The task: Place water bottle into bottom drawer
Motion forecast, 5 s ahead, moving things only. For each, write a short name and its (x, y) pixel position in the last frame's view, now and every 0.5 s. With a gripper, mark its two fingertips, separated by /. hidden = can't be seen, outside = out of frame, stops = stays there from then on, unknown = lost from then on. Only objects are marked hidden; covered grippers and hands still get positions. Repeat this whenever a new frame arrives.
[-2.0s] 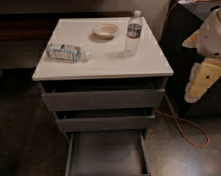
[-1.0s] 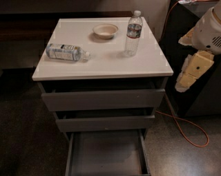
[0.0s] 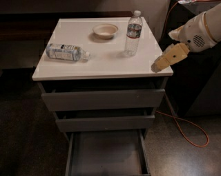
clear water bottle with red-edged label: (134, 34) (134, 34) (134, 34) (134, 34) (134, 34) (134, 34) (134, 34) (133, 34) (133, 33) (132, 31) (128, 33)
robot gripper with tan fingers: (154, 69)/(169, 34) (147, 62)/(153, 52) (146, 59)/(151, 50) (140, 50)/(146, 41) (134, 43)/(141, 34) (130, 37)/(136, 29) (125, 34)/(132, 25) (125, 31)/(131, 23) (126, 29)/(131, 22) (126, 27)/(130, 21) (122, 29)/(126, 22)

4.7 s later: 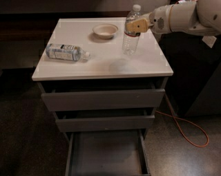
clear water bottle with red-edged label: (132, 31) (125, 34) (119, 37) (117, 38) (114, 48) (114, 66) (117, 82) (118, 94) (118, 98) (117, 104) (116, 115)
robot gripper with tan fingers: (127, 27)/(130, 21) (120, 30)/(123, 23) (113, 33)/(117, 25) (111, 34)/(115, 25) (108, 46)/(113, 35) (109, 65)/(113, 52) (112, 84)/(116, 68) (114, 97)/(116, 79) (114, 102)/(116, 84) (114, 107)/(115, 90) (113, 119)/(114, 102)

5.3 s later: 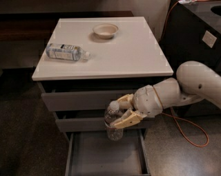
clear water bottle with red-edged label: (114, 121) (114, 133) (114, 141) (111, 146) (109, 151) (109, 151) (110, 152) (114, 150) (116, 146) (118, 146) (119, 147)
robot gripper with tan fingers: (112, 125)/(113, 108) (111, 137)/(110, 121) (111, 146)/(109, 130) (108, 151)/(107, 136) (105, 155)/(106, 140) (105, 155)/(106, 140) (105, 156)/(107, 142) (109, 154)/(111, 141) (112, 151)/(113, 139) (114, 150)/(115, 139) (115, 151)/(116, 141)

